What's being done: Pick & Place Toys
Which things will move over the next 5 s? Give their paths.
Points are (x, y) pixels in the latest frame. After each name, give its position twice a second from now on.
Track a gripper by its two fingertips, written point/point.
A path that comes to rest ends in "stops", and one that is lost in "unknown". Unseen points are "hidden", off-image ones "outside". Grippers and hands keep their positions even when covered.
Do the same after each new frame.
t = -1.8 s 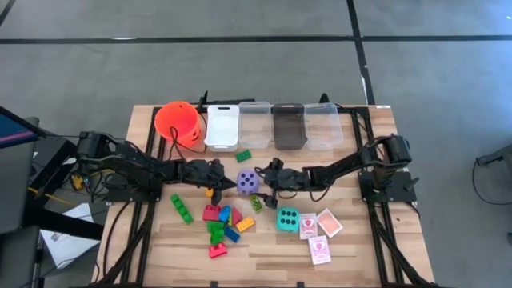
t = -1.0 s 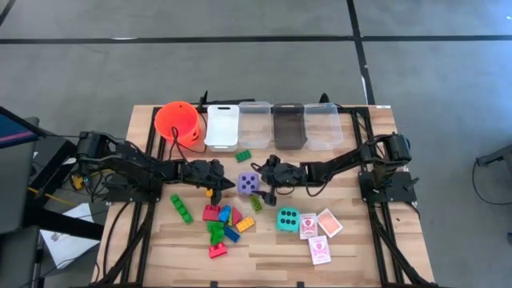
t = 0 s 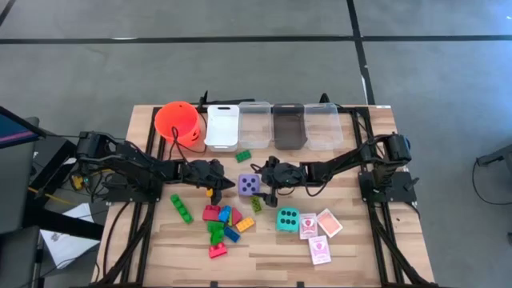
purple die: (249, 185) (249, 184) (249, 183) (249, 183) (249, 183) (249, 183) (251, 184) (252, 184) (253, 185) (256, 162) (260, 131)
robot's right gripper: (253, 193)/(255, 173) (253, 194)/(255, 174) (251, 195)/(252, 174) (252, 192)/(255, 171) (254, 191)/(256, 171) (254, 193)/(257, 173) (253, 192)/(256, 173) (256, 195)/(257, 175) (257, 191)/(259, 177) (258, 170)/(264, 156) (259, 131)/(266, 118)

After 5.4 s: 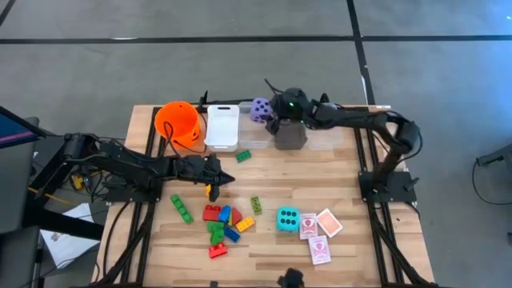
purple die: (262, 110) (250, 110) (251, 110) (255, 115) (258, 120) stops
robot's left gripper: (235, 180)/(235, 180) (234, 181)/(234, 181) (233, 183)/(233, 183) (233, 183)/(233, 183) (233, 183)/(233, 183) (241, 185)/(241, 185) (273, 204)/(273, 204) (286, 223)/(286, 223) (298, 226)/(298, 226) (295, 224)/(295, 224) (291, 216)/(291, 216)
robot's right gripper: (261, 116)/(268, 105) (250, 115)/(255, 103) (248, 112)/(257, 97) (249, 117)/(257, 100) (266, 151)/(276, 132) (282, 178)/(294, 161) (291, 191)/(304, 173) (297, 192)/(311, 174) stops

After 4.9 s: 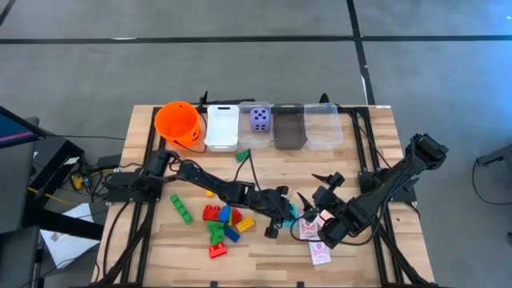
teal die: (286, 215) (284, 209) (276, 205) (270, 202) (264, 198) (258, 195) stops
lime green brick: hidden (256, 205) (255, 204) hidden hidden hidden (243, 200) stops
robot's left gripper: (291, 217)/(291, 217) (289, 212)/(289, 212) (283, 209)/(283, 209) (269, 193)/(269, 193) (269, 200)/(269, 200) (268, 205)/(268, 205) (267, 191)/(267, 192) (250, 175)/(250, 175) stops
robot's right gripper: (298, 192)/(312, 175) (298, 192)/(311, 175) (298, 192)/(311, 175) (295, 191)/(309, 174) (286, 190)/(298, 172) (278, 185)/(287, 166) (275, 186)/(281, 166) (277, 203)/(281, 183) (280, 198)/(285, 180) (271, 200)/(276, 181) (269, 198)/(272, 180)

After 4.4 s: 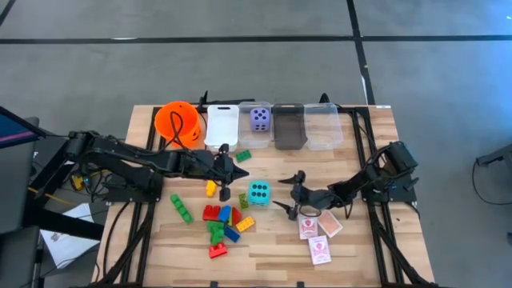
robot's left gripper: (249, 174)/(249, 174) (248, 174)/(248, 174) (246, 173)/(246, 173) (243, 183)/(243, 183) (250, 189)/(250, 189) (256, 191)/(256, 191) (259, 196)/(259, 196) (259, 198)/(259, 198) (258, 198)/(258, 199) (258, 199)/(258, 199) (249, 187)/(249, 187)
robot's right gripper: (273, 200)/(278, 181) (269, 199)/(273, 180) (268, 200)/(269, 181) (265, 202)/(266, 183) (265, 200)/(267, 181) (265, 200)/(267, 181) (265, 200)/(267, 181) (266, 198)/(268, 179) (266, 195)/(269, 177) (270, 208)/(269, 189) (272, 216)/(269, 197)

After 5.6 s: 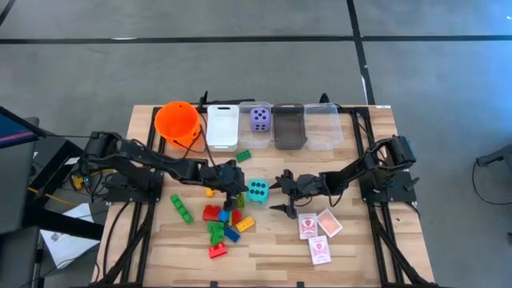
robot's right gripper: (270, 208)/(269, 189) (270, 203)/(271, 185) (267, 200)/(269, 181) (264, 203)/(265, 185) (263, 201)/(266, 182) (263, 200)/(268, 182) (259, 203)/(264, 184) (260, 198)/(268, 181) (263, 196)/(272, 179) (262, 199)/(269, 181) (263, 200)/(267, 186)

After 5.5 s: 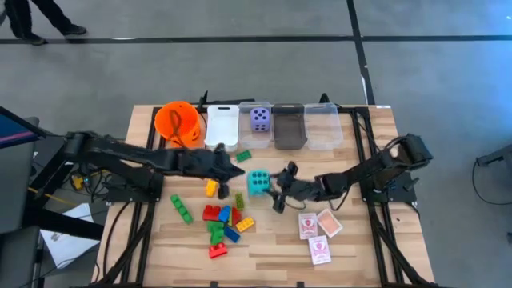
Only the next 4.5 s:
teal die: (258, 182) (261, 164) (245, 176) (242, 170) stops
robot's left gripper: (244, 172)/(245, 172) (228, 166)/(228, 166) (229, 171)/(229, 172) (239, 181)/(239, 182) (240, 171)/(240, 180) (232, 164)/(232, 165) (238, 165)/(238, 165) (238, 165)/(238, 166) (238, 165)/(238, 166) (239, 170)/(239, 170)
robot's right gripper: (263, 187)/(268, 175) (269, 135)/(277, 124) (256, 134)/(261, 125) (264, 173)/(269, 162) (265, 180)/(270, 170) (246, 177)/(250, 166) (246, 173)/(249, 163) (244, 176)/(247, 161) (244, 182)/(246, 166) (246, 179)/(251, 161)

